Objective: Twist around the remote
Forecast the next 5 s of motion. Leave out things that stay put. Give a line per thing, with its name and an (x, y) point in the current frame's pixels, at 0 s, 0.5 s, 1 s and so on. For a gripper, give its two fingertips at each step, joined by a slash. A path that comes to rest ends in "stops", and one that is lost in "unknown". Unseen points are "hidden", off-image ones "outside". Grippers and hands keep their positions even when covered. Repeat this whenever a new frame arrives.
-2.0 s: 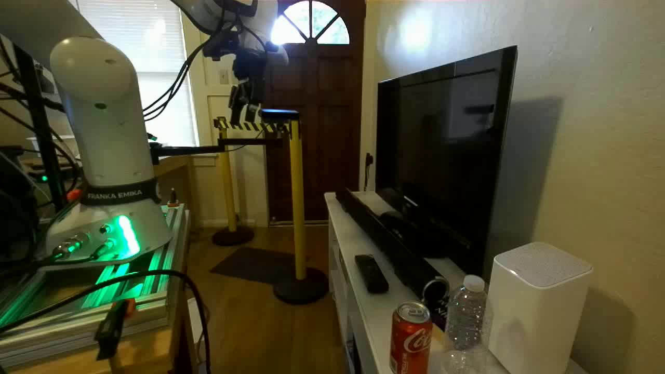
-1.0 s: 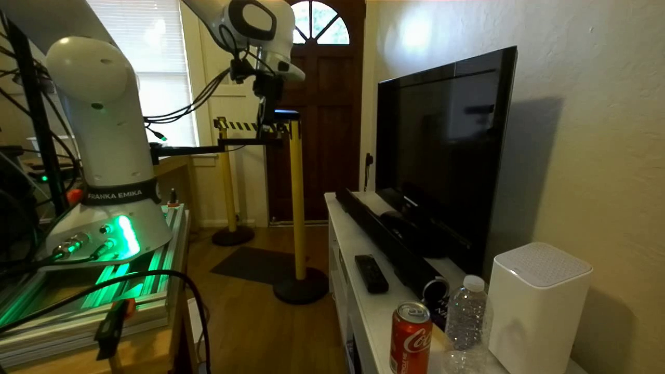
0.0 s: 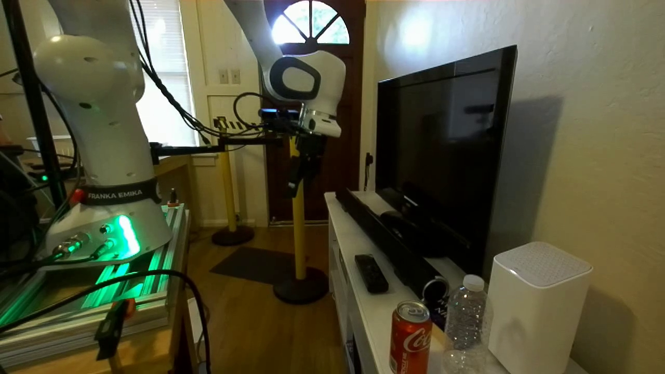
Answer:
gripper: (293, 197)/(307, 191) (295, 196)/(311, 191) (323, 207)/(344, 204) (329, 233)/(355, 230) (332, 234)/(358, 231) (341, 250)/(370, 248) (344, 267)/(375, 265) (352, 267)/(382, 264) (355, 271)/(385, 267) (355, 276)/(383, 272) (363, 278)/(381, 275)

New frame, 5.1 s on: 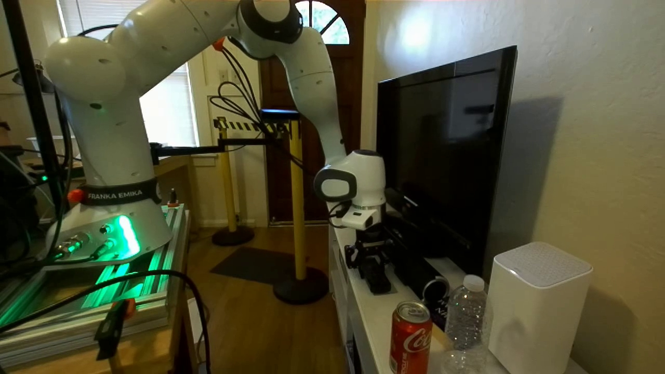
black remote control: (373, 274) (362, 265) (348, 244) (333, 223) (341, 205) (340, 202) (344, 206) (348, 211) (354, 222) (358, 241) (355, 258)
gripper: (362, 278)/(381, 275) (350, 269)/(368, 266) (336, 253)/(350, 246) (331, 232)/(338, 226) (341, 213)/(339, 208) (346, 210)/(336, 206) (346, 211)/(333, 206) (359, 214)/(341, 212) (371, 227)/(351, 227) (371, 245)/(351, 244) (368, 267)/(348, 266)

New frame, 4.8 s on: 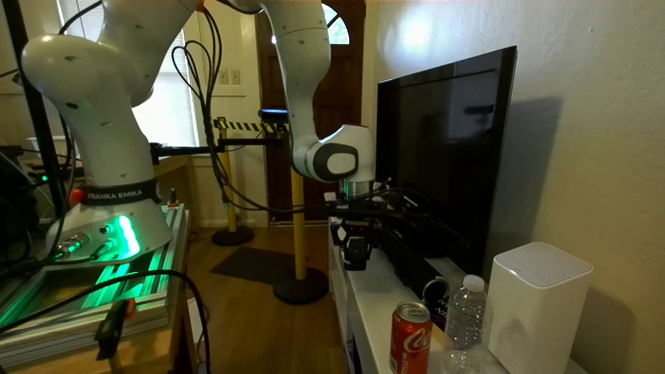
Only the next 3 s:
black remote control: (355, 255) (355, 262) (360, 263) (366, 265) (368, 270) stops
gripper: (368, 259)/(348, 258) (368, 268)/(348, 267) (371, 268)/(351, 267) (376, 269)/(356, 270) (377, 273)/(356, 274) (385, 268)/(355, 269) (375, 249)/(343, 243)

